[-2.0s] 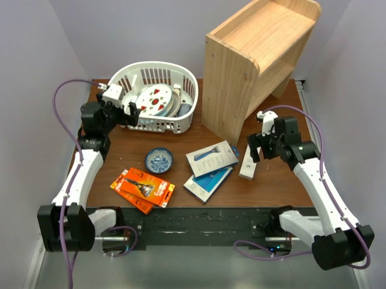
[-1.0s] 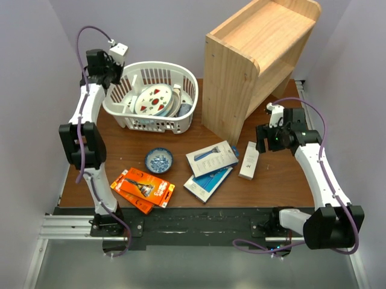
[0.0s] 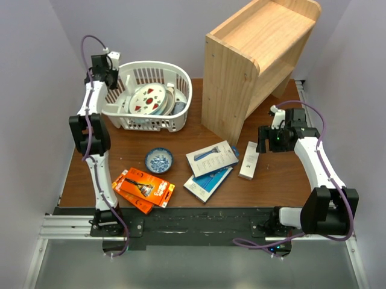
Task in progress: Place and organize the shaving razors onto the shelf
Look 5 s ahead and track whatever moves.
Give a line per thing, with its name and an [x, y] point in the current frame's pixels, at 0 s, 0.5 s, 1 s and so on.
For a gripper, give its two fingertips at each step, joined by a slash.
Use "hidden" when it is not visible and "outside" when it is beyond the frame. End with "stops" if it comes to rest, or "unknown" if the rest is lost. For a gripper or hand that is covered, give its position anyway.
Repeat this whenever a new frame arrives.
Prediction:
white dish basket with plates: [147, 96] [112, 95] [108, 94] stops
wooden shelf: [255, 67] [255, 67] [255, 67] [247, 65] [240, 63] [229, 59] [229, 59] [229, 58] stops
robot's left gripper: [112, 85]/[112, 85] [75, 85]/[75, 85] [149, 69]/[160, 77] [151, 92]/[162, 96] [143, 95]/[156, 100] [143, 104]/[156, 109] [172, 88]/[183, 97] [178, 76]/[188, 81] [175, 73]/[184, 77] [171, 70]/[180, 75] [168, 67]/[180, 73]
robot's right gripper: [257, 150]/[274, 149] [257, 148]/[273, 147] [249, 125]/[265, 117] [230, 118]/[243, 108] [197, 114]/[210, 102] [177, 112]/[192, 98] [244, 94]/[265, 89] [265, 78]/[285, 78] [266, 74]/[277, 73] [268, 77]/[271, 76] [267, 86]/[277, 84]

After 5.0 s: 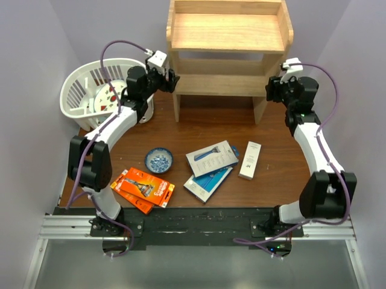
blue and grey razor box: [212, 159] [212, 159] [212, 159] [212, 159] [207, 149] [204, 143] [204, 143] [204, 143] [205, 143] [205, 143] [208, 144]
blue and grey razor box: [209, 181] [209, 181] [209, 181] [209, 181] [205, 177] [203, 175] stops
robot's left gripper: [165, 69]/[178, 76] [138, 107]/[154, 112] [152, 146]/[165, 148] [165, 149]/[175, 154] [170, 153]/[179, 157] [173, 145]/[182, 148] [178, 143]/[185, 145] [184, 144]/[190, 146] [188, 145]/[194, 148] [202, 150]/[209, 151] [205, 158]/[215, 150]
robot's right gripper: [266, 86]/[279, 83] [250, 130]/[264, 121] [223, 164]/[227, 146] [217, 172]/[213, 152] [197, 156]/[200, 138] [196, 143]/[209, 130] [224, 135]/[234, 136] [229, 137]/[235, 141] [228, 143]/[228, 144] [229, 138]/[230, 138] [231, 144]/[231, 144]

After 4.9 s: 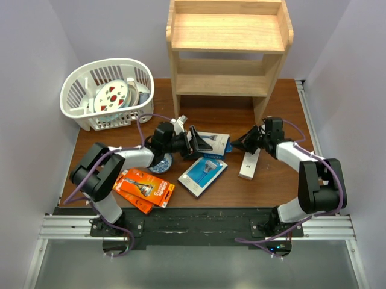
blue and grey razor box: [207, 144] [210, 144] [214, 143] [213, 143] [211, 142] [211, 141] [211, 142] [213, 138] [231, 131] [243, 131] [239, 131]
robot's left gripper: [203, 155]/[212, 149] [209, 162]/[218, 151] [212, 158]/[219, 149] [211, 156]/[214, 152] [209, 154]/[212, 150] [209, 152]/[212, 149] [209, 153]/[212, 149] [206, 151]/[210, 146] [186, 138]/[192, 132] [205, 157]/[213, 149] [232, 159]/[240, 148]
robot's right gripper: [231, 144]/[231, 144] [233, 145]/[233, 145] [232, 152]/[232, 152] [228, 154]/[234, 159] [220, 159]/[233, 146] [215, 172]/[224, 152] [212, 170]/[220, 150] [215, 157]/[217, 154] [233, 143]/[234, 143] [246, 146]/[247, 147] [250, 141]/[253, 145]

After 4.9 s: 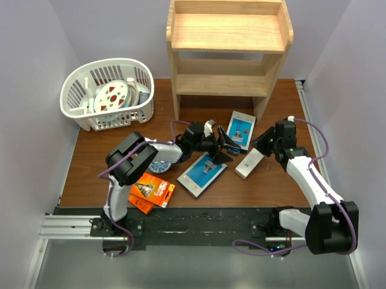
blue and grey razor box: [202, 175] [202, 175] [202, 175] [201, 174] [197, 171] [208, 170] [210, 158] [209, 150] [208, 148] stops
robot's left gripper: [232, 159]/[240, 148] [210, 149]/[218, 138] [195, 136]/[196, 136] [199, 173]/[200, 175] [198, 178]/[200, 181] [201, 194]/[202, 195] [203, 175]/[206, 178] [193, 163]/[200, 166] [203, 171]/[210, 173] [189, 171]/[196, 171] [196, 167]/[201, 166]
robot's right gripper: [251, 142]/[252, 144] [237, 144]/[247, 146] [222, 157]/[229, 157] [217, 156]/[221, 156] [217, 158]/[217, 158] [233, 163]/[233, 163] [232, 161]/[236, 163] [222, 158]/[229, 159] [217, 155]/[225, 155] [212, 160]/[220, 160] [211, 158]/[220, 158]

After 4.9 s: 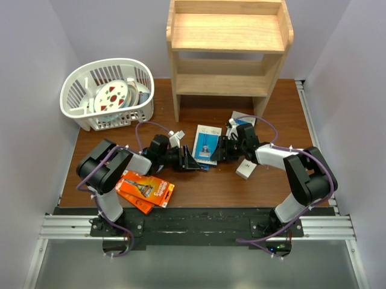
blue and grey razor box: [239, 131] [239, 131] [243, 132] [246, 132] stops
blue and grey razor box: [206, 146] [208, 145] [212, 143] [216, 141] [221, 123] [227, 101] [230, 89] [231, 88] [234, 87] [238, 83] [240, 79]
robot's left gripper: [195, 168]/[200, 167] [201, 167]/[201, 167] [205, 161]/[205, 161] [210, 163]/[210, 163] [209, 164]/[210, 165] [212, 150]/[213, 153] [216, 151]/[216, 154] [218, 150]/[219, 152] [226, 115]/[226, 115] [231, 102]/[231, 102] [224, 115]/[224, 115]
robot's right gripper: [211, 158]/[220, 158] [211, 154]/[222, 157] [215, 150]/[224, 160] [218, 150]/[222, 155] [219, 139]/[222, 140] [230, 113]/[232, 115] [234, 98]/[236, 101] [232, 88]/[241, 96] [241, 82]/[250, 93] [246, 88]/[255, 98] [249, 93]/[257, 97]

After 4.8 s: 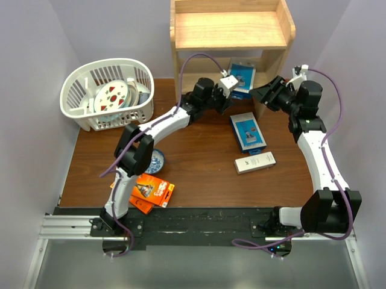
blue and grey razor box: [248, 132] [248, 132] [248, 132] [248, 132] [248, 132] [248, 132] [248, 132] [248, 132] [248, 132] [248, 132] [237, 134]
blue and grey razor box: [241, 79] [240, 79] [239, 78] [239, 77] [239, 77] [246, 73] [253, 72] stops
robot's left gripper: [233, 103]/[233, 103] [207, 127]/[208, 128] [200, 141]/[201, 143] [200, 140]/[201, 143] [200, 139]/[201, 142] [200, 139]/[201, 142] [199, 141]/[201, 144] [201, 142]/[202, 144] [200, 142]/[202, 146] [195, 150]/[198, 157] [188, 151]/[192, 157]
robot's right gripper: [250, 91]/[258, 96] [245, 98]/[250, 104] [242, 96]/[244, 102] [241, 96]/[242, 101] [240, 95]/[241, 95] [250, 89]/[250, 89] [260, 90]/[260, 90] [263, 89]/[264, 90] [264, 85]/[265, 91] [260, 122]/[271, 130] [254, 134]/[265, 138]

